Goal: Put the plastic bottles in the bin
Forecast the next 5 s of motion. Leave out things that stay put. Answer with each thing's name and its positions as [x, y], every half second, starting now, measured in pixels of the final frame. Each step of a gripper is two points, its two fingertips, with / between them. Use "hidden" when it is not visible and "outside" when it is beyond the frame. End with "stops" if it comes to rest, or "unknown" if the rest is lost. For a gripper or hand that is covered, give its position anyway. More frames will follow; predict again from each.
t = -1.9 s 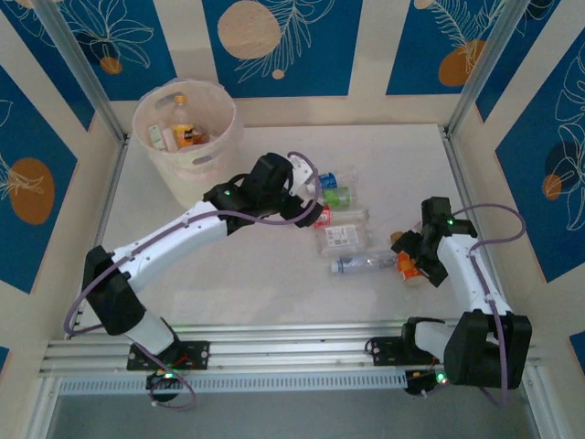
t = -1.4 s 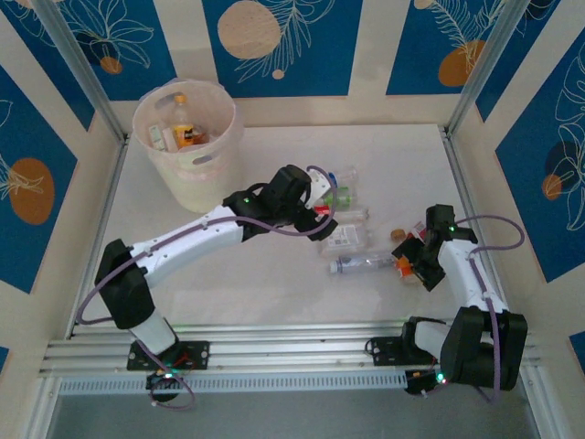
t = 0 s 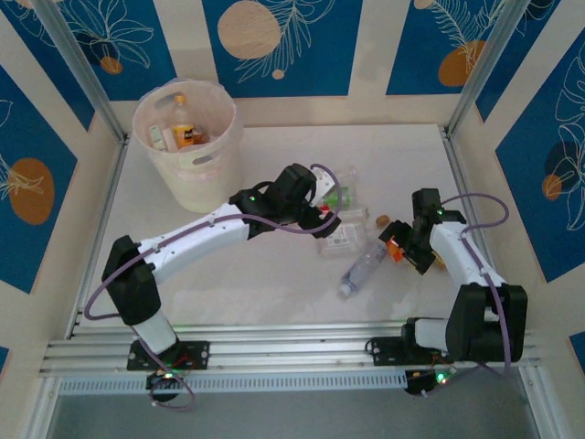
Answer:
clear water bottle with white cap: [364, 267] [363, 268] [362, 268] [365, 272] [357, 249] [349, 227] [342, 204] [337, 201] [332, 198] [328, 199] [324, 198]
robot's left gripper: [309, 196]/[334, 220] [305, 194]/[332, 217] [302, 192]/[329, 215] [297, 190]/[326, 212] [285, 186]/[318, 203] [296, 176]/[328, 187] [319, 176]/[343, 186] [328, 178]/[342, 188] [328, 177]/[341, 186] [321, 182]/[337, 192] [327, 187]/[337, 196]
robot's right gripper: [386, 242]/[411, 263] [371, 251]/[397, 272] [354, 261]/[378, 277] [357, 267]/[372, 277] [361, 254]/[374, 262] [335, 221]/[346, 219] [329, 208]/[339, 204] [322, 205]/[331, 200] [317, 203]/[326, 198] [314, 205]/[324, 199] [308, 204]/[317, 198]

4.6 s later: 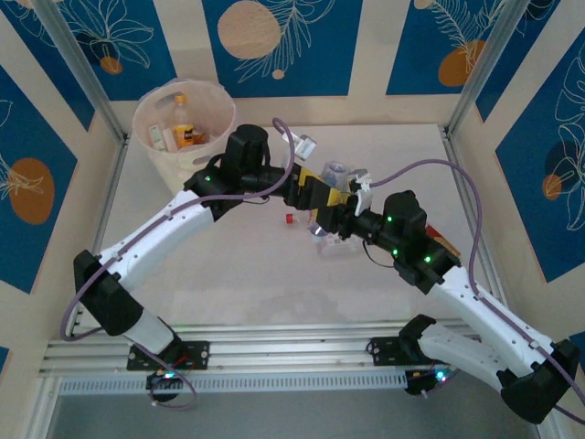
clear water bottle with white cap: [327, 198] [323, 198] [321, 189] [256, 132] [185, 84] [167, 115] [170, 127] [180, 132] hidden [183, 134] [183, 134]
yellow-capped bottle: [184, 126] [184, 126] [184, 126] [184, 126] [184, 126] [184, 126] [189, 128] [200, 132] stops
robot's left gripper: [323, 183]/[336, 194] [329, 187]/[337, 194] [326, 179]/[334, 185] [256, 113]/[269, 120] [179, 62]/[198, 67] [152, 89]/[171, 89] [147, 115]/[174, 111] [143, 105]/[180, 99] [182, 109]/[220, 109] [274, 171]/[304, 189] [285, 181]/[313, 200]
robot's right gripper: [314, 204]/[323, 198] [308, 204]/[317, 198] [304, 208]/[324, 196] [319, 195]/[349, 184] [322, 200]/[353, 192] [323, 202]/[354, 195] [330, 203]/[362, 198] [353, 198]/[389, 204] [396, 214]/[427, 235] [391, 231]/[419, 252] [411, 228]/[437, 253]

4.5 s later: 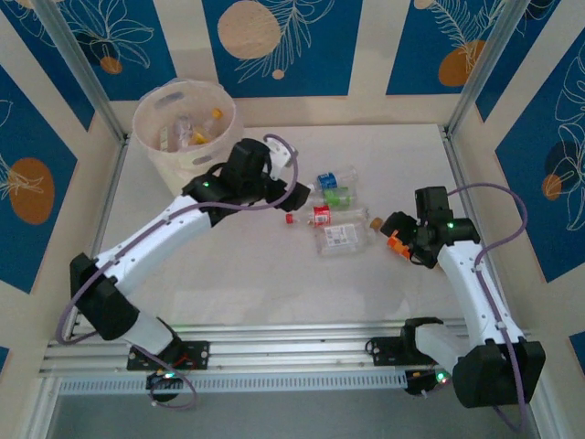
red and gold label bottle: [437, 247] [437, 247] [437, 247] [437, 247] [433, 233] [415, 217] [409, 211] [406, 209] [406, 209] [404, 207] [404, 190]
robot's left gripper: [273, 171]/[303, 189] [285, 181]/[313, 200] [289, 186]/[316, 204] [289, 186]/[316, 205] [288, 187]/[316, 205] [287, 186]/[315, 205] [288, 186]/[315, 205] [289, 187]/[316, 205] [289, 187]/[317, 205] [286, 185]/[314, 203] [281, 177]/[311, 192]
robot's right gripper: [391, 231]/[419, 252] [410, 228]/[437, 253] [445, 238]/[456, 271] [444, 238]/[449, 271] [439, 217]/[449, 247] [418, 200]/[435, 225] [407, 193]/[428, 216] [406, 194]/[429, 214] [393, 198]/[417, 216] [394, 202]/[411, 215] [396, 185]/[414, 197]

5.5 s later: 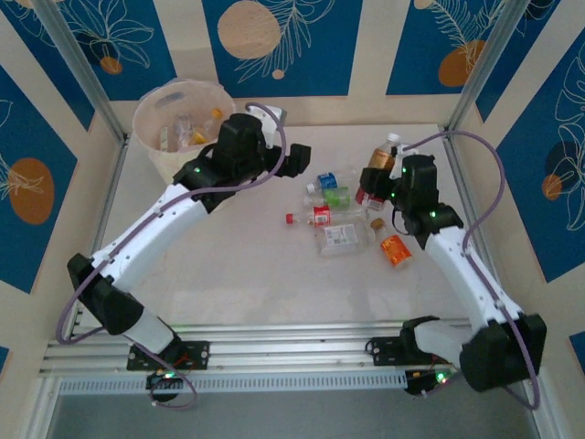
red and gold label bottle: [378, 173] [352, 171] [336, 175] [330, 176] [329, 175] [296, 134] [226, 81] [187, 79] [199, 105] [203, 122] [200, 127]
robot's left gripper: [269, 140]/[304, 149] [305, 120]/[330, 136] [337, 129]/[351, 140] [330, 135]/[346, 145] [334, 139]/[340, 143] [305, 109]/[313, 114] [207, 39]/[219, 42] [169, 50]/[179, 50] [180, 72]/[189, 70] [184, 89]/[193, 87] [171, 97]/[200, 88]
robot's right gripper: [369, 171]/[389, 173] [337, 171]/[356, 163] [323, 179]/[341, 168] [319, 181]/[337, 169] [317, 180]/[334, 168] [316, 177]/[347, 159] [336, 179]/[371, 167] [352, 186]/[389, 179] [356, 191]/[393, 186] [371, 207]/[409, 210] [390, 230]/[426, 241]

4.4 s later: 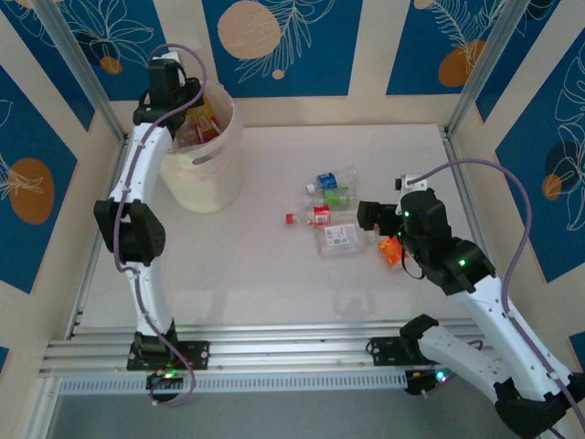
red and gold label bottle: [203, 121] [201, 126] [199, 130] [197, 135] hidden hidden hidden hidden hidden hidden [195, 137]
orange label bottle with brown cap: [389, 244] [389, 244] [389, 244] [389, 244] [391, 244] [395, 244] [397, 244] [397, 243] [397, 214] [364, 199] [337, 187]
robot's left gripper: [185, 90]/[194, 87] [174, 96]/[199, 88] [158, 83]/[192, 73] [189, 92]/[223, 89] [220, 124]/[253, 128] [227, 127]/[260, 132] [227, 127]/[260, 132] [227, 127]/[260, 131] [231, 125]/[263, 128] [296, 126]/[321, 137] [325, 137]/[344, 150]
robot's right gripper: [367, 203]/[405, 203] [388, 226]/[424, 236] [394, 232]/[427, 248] [392, 237]/[422, 255] [384, 237]/[412, 254] [382, 240]/[406, 254] [380, 244]/[401, 257] [380, 248]/[398, 258] [385, 220]/[403, 227] [343, 198]/[361, 194] [322, 201]/[339, 193]

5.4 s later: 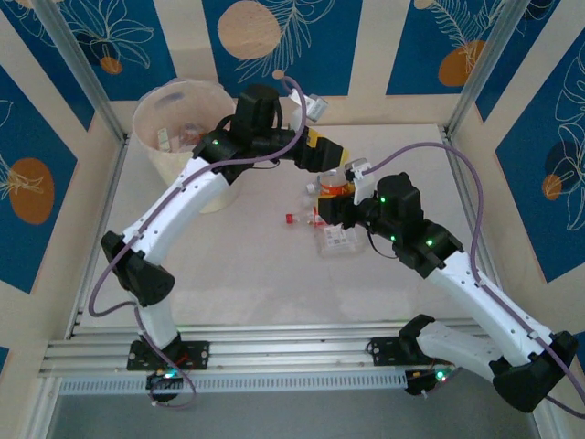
orange label bottle with brown cap: [334, 186] [333, 185] [282, 153] [212, 111] [193, 117] [186, 134] [184, 137] [183, 140] [182, 141] [182, 141] hidden
robot's left gripper: [332, 145]/[348, 156] [339, 153]/[345, 157] [320, 136]/[329, 143] [208, 60]/[224, 64] [172, 70]/[187, 71] [177, 109]/[191, 109] [171, 106]/[185, 105] [171, 108]/[185, 109] [180, 120]/[206, 123] [160, 100]/[199, 101] [208, 142]/[244, 150]
robot's right gripper: [319, 198]/[335, 189] [318, 197]/[334, 189] [313, 193]/[343, 179] [327, 189]/[361, 180] [331, 193]/[365, 187] [337, 195]/[373, 193] [347, 198]/[383, 202] [349, 201]/[385, 207] [355, 207]/[390, 216] [354, 226]/[386, 243] [351, 236]/[379, 254]

